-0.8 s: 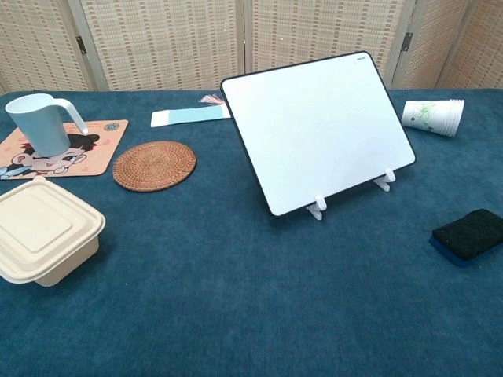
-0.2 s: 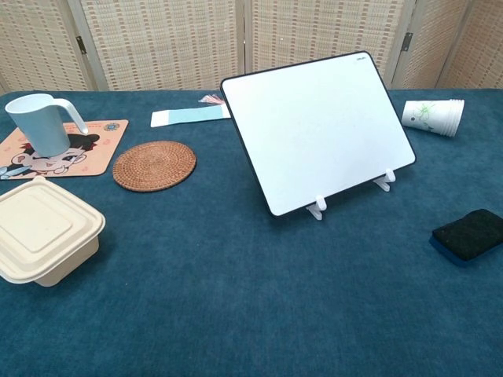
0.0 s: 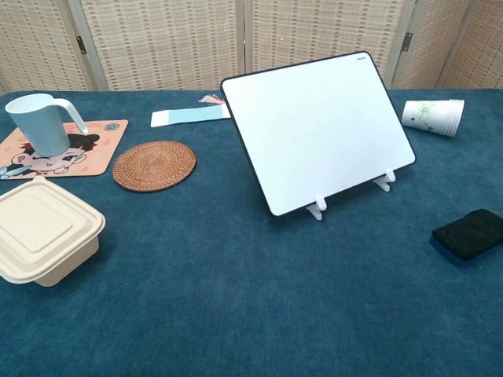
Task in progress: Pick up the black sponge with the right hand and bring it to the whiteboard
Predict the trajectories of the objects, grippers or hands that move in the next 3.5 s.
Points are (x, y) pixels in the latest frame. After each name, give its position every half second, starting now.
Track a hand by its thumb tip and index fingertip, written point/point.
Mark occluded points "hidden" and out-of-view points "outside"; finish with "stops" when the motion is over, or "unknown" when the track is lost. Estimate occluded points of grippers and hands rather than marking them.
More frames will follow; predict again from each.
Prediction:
black sponge with blue base: (470, 236) (470, 236) (470, 236) (470, 230) (438, 175) (371, 126) (349, 116) (343, 115)
right robot hand: outside (501, 231)/(477, 190) (501, 250)/(459, 208) (495, 244)/(462, 210) (453, 192)/(437, 156) (381, 144)/(373, 107) (360, 134)/(350, 81) (354, 133)/(340, 64)

